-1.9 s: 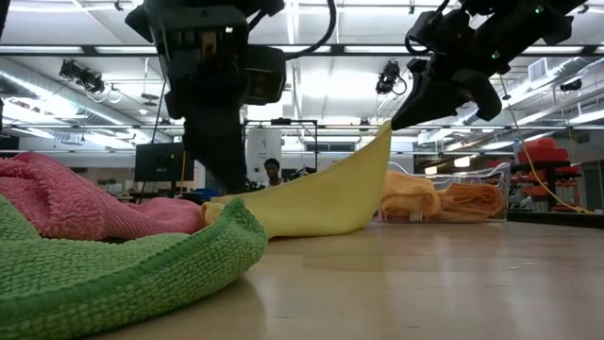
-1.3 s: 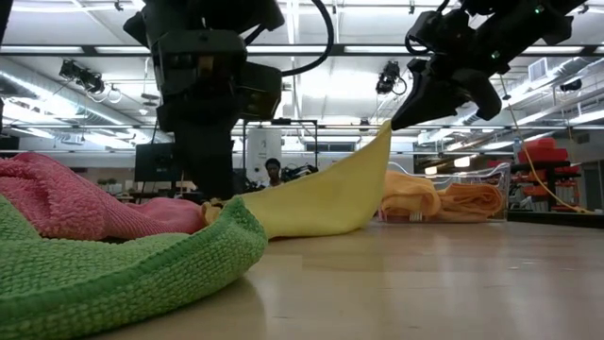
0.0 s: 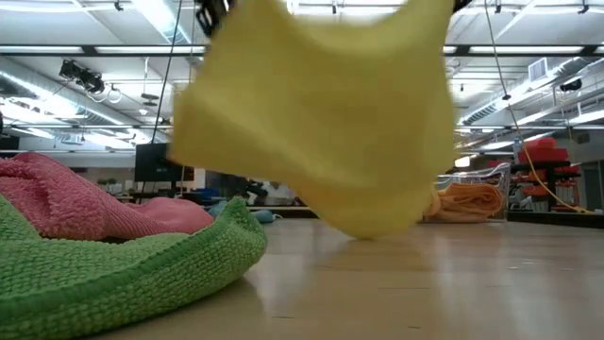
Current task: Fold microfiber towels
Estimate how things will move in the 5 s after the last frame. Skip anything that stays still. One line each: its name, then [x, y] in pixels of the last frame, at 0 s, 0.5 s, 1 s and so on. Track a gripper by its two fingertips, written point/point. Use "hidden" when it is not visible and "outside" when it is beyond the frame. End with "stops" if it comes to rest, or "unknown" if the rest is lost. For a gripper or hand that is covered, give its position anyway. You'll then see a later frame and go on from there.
yellow microfiber towel: [326, 115] [332, 134] [311, 94] [364, 122] [440, 148] [462, 164] [418, 217] [389, 223] [376, 218] [368, 225] [368, 225]
robot's left gripper: outside outside outside outside outside outside [285, 145]/[283, 142] [243, 181]/[242, 180] [241, 177]/[241, 177] [230, 196]/[229, 197] [254, 165]/[248, 163]
robot's right gripper: outside [424, 31]/[424, 31] [407, 29]/[407, 29] [493, 65]/[493, 65] outside outside [479, 169]/[478, 169] [424, 183]/[423, 183] [408, 180]/[408, 180] [407, 193]/[403, 189] [423, 187]/[414, 182]

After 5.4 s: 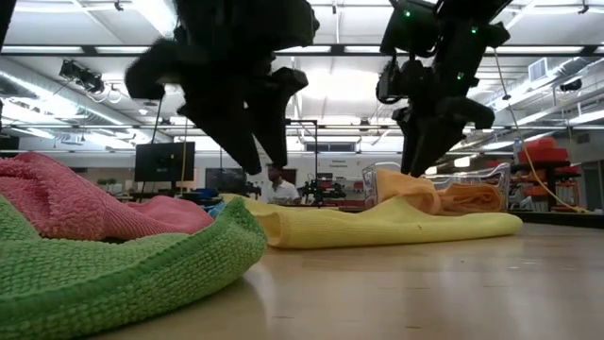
yellow microfiber towel: [368, 225] [368, 225] [368, 225] [358, 206] [357, 176] [371, 155] [380, 160] [374, 190] [401, 210] [426, 215] [457, 217]
robot's left gripper: [282, 167]/[257, 174] [284, 209]/[251, 228] [279, 229]/[251, 248] [266, 217]/[265, 218] [304, 114]/[304, 113] [333, 88]/[333, 87] [353, 72]/[353, 71] [327, 133]/[328, 129] [309, 156]/[311, 151] [316, 206]/[322, 213] [341, 191]/[343, 193]
robot's right gripper: [416, 177]/[407, 174] [411, 133]/[403, 133] [414, 121]/[407, 122] [422, 96]/[408, 101] [427, 77]/[403, 87] [398, 89]/[383, 89] [375, 96]/[371, 92] [380, 146]/[380, 146] [425, 200]/[424, 200] [460, 211]/[459, 211] [504, 220]/[503, 220]

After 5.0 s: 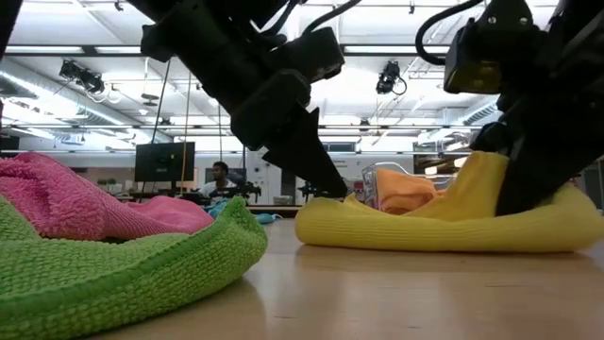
yellow microfiber towel: [457, 217] [466, 217] [468, 217] [480, 219] [490, 221] [486, 223] [467, 224] stops
robot's left gripper: [341, 191]/[343, 193] [354, 201]/[356, 204] [357, 233]/[359, 236] [355, 237]/[357, 239] [355, 240]/[356, 241] [355, 236]/[355, 237] [363, 188]/[363, 189] [385, 182]/[386, 181] [378, 214]/[378, 214] [370, 219]/[370, 219] [381, 164]/[381, 164]
robot's right gripper: [504, 220]/[503, 220] [520, 215]/[519, 215] [523, 215]/[521, 215] [538, 207]/[537, 207] [556, 226]/[534, 221] [554, 222]/[526, 215] [513, 216]/[485, 207] [470, 201]/[449, 192] [464, 232]/[445, 223] [457, 235]/[440, 227] [475, 167]/[452, 169]

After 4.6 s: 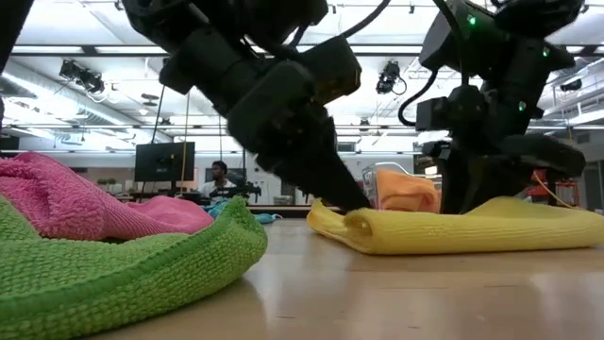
yellow microfiber towel: [464, 226] [464, 226] [464, 226] [461, 226] [451, 226] [453, 225] [527, 231] [593, 246] [581, 235] [567, 214] [568, 219]
robot's left gripper: [370, 216]/[370, 216] [381, 174]/[381, 173] [390, 183]/[392, 180] [382, 220]/[384, 221] [378, 228]/[380, 228] [386, 194]/[387, 193] [380, 192]/[380, 191] [376, 191]/[376, 191] [377, 190]/[376, 190] [387, 178]/[386, 178] [384, 177]/[383, 177]
robot's right gripper: [464, 231]/[446, 224] [495, 165]/[465, 167] [528, 193]/[478, 180] [519, 256]/[444, 211] [480, 249]/[438, 215] [487, 246]/[480, 241] outside outside outside outside outside/[581, 235]

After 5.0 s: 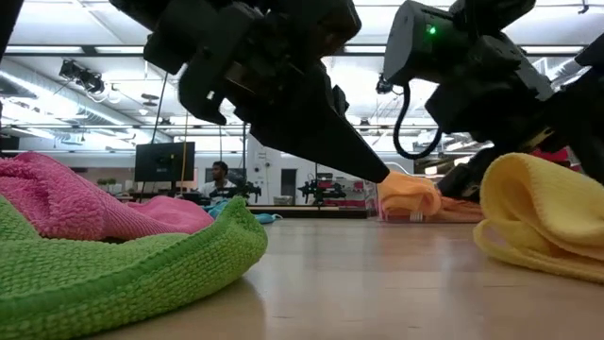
yellow microfiber towel: [568, 219] [567, 220] [566, 221] [566, 224] [566, 231] [566, 229] [562, 229] [561, 229] [552, 230] [542, 232] [510, 229]
robot's left gripper: [384, 177]/[383, 177] [412, 137]/[412, 137] [417, 130]/[417, 129] [408, 141]/[408, 140] [390, 88]/[389, 86] [393, 89]/[392, 88] [391, 94]/[390, 93] [385, 103]/[385, 101] [384, 104]/[383, 103] [381, 109]/[380, 108] [381, 92]/[381, 91]
robot's right gripper: outside/[581, 235] outside/[560, 183] [586, 83]/[522, 111] outside/[588, 199] outside/[594, 207] outside outside [581, 124]/[518, 138] [602, 265]/[512, 253] outside/[590, 183] outside/[592, 254]

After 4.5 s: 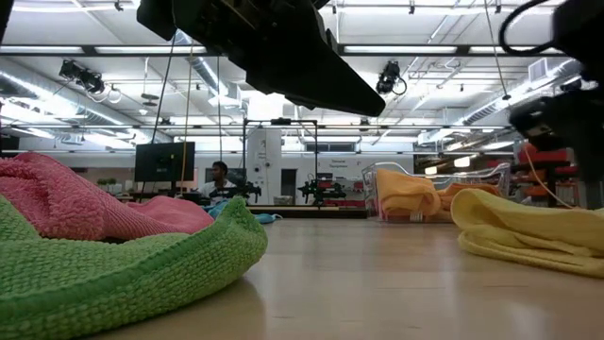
yellow microfiber towel: [542, 232] [510, 229] [479, 225] [447, 222] [444, 222] [440, 221] [438, 221] [438, 221] [448, 218] [475, 207] [496, 200]
robot's left gripper: [381, 109]/[380, 108] [381, 92]/[381, 91] [384, 84]/[383, 82] [381, 89]/[379, 86] [380, 89]/[379, 88] [377, 94]/[376, 92] [333, 76]/[332, 75] [281, 47]/[280, 46] [270, 34]/[268, 32] [281, 26]/[279, 22] [398, 77]/[400, 70]
robot's right gripper: outside/[590, 183] outside/[592, 254] [503, 232]/[459, 219] [559, 226]/[503, 210] [482, 212]/[454, 189] [449, 163]/[425, 150] [436, 206]/[411, 190] [432, 244]/[411, 216] [436, 255]/[419, 232] [454, 243]/[448, 238] [570, 171]/[552, 173]

